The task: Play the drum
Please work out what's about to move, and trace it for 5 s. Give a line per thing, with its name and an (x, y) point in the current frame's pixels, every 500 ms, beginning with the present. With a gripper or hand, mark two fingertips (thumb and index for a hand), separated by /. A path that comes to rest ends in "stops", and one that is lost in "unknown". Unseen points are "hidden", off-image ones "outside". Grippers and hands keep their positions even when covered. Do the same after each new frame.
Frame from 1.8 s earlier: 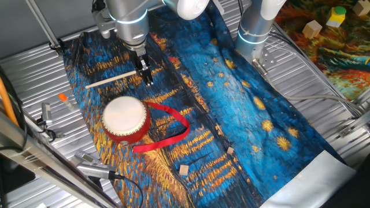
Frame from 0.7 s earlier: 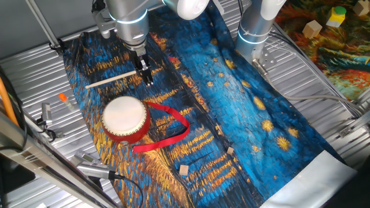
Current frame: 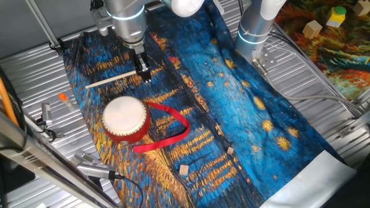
human hand: outside outside outside outside outside outside (353, 179)/(348, 187) (348, 174)/(345, 182) (347, 173)/(345, 181) (346, 175)/(343, 182) (345, 175)/(342, 183)
gripper: (147, 84)/(139, 70) (145, 80)/(142, 76) (143, 78)/(143, 78) (142, 75)/(142, 75) (140, 82)/(140, 82) (142, 85)/(142, 85) stops

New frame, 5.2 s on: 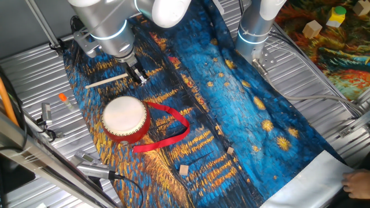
gripper: (142, 85)/(142, 85) (142, 85)/(142, 85) (142, 85)/(142, 85) (143, 85)/(143, 85) (141, 84)/(141, 84) (137, 63)/(137, 63) (126, 48)/(126, 48) (114, 52)/(114, 52) (110, 61)/(110, 61) (109, 69)/(109, 69) (110, 76)/(110, 76)

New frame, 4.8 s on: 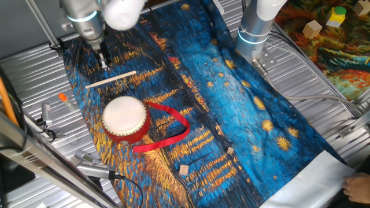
gripper: (110, 74)/(110, 74) (110, 77)/(110, 77) (110, 78)/(110, 78) (109, 79)/(109, 79) (110, 78)/(110, 78) (110, 80)/(110, 80) (109, 81)/(109, 81) (109, 81)/(109, 80) (110, 86)/(108, 76) (116, 86)/(114, 74) (120, 83)/(119, 77)

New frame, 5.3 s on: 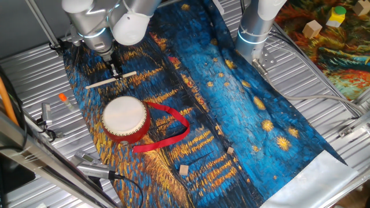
wooden drumstick: (111, 80) (110, 78) (109, 77) (108, 76) (110, 79) (117, 79) (125, 76) (123, 76) (117, 76) (112, 78) (109, 79)
gripper: (122, 81)/(121, 78) (122, 81)/(122, 79) (120, 74)/(120, 72) (119, 77)/(118, 75) (119, 82)/(119, 79) (126, 80)/(126, 78) (137, 77)/(136, 75) (135, 76)/(134, 74) (126, 76)/(126, 74) (123, 78)/(122, 76) (120, 81)/(119, 79)

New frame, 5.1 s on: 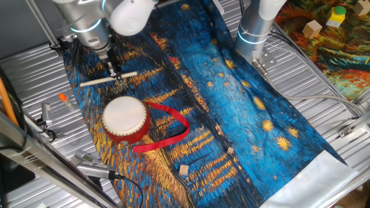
wooden drumstick: (109, 79) (106, 76) (107, 74) stops
gripper: (121, 79)/(120, 77) (117, 76)/(117, 74) (118, 72)/(117, 70) (123, 70)/(122, 68) (123, 72)/(122, 70) stops

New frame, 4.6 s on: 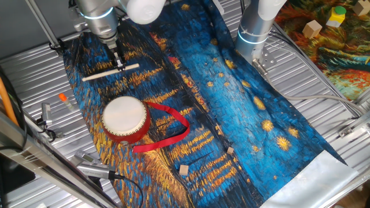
wooden drumstick: (110, 73) (109, 73) (104, 67) (99, 61) (93, 57) (91, 67) (92, 80) (95, 88) (97, 92) stops
gripper: (123, 73)/(122, 71) (122, 74)/(121, 71) (121, 72)/(120, 70) (120, 60)/(119, 58) (108, 56)/(107, 54) (106, 67)/(105, 64) (106, 81)/(106, 78) (111, 92)/(110, 89) stops

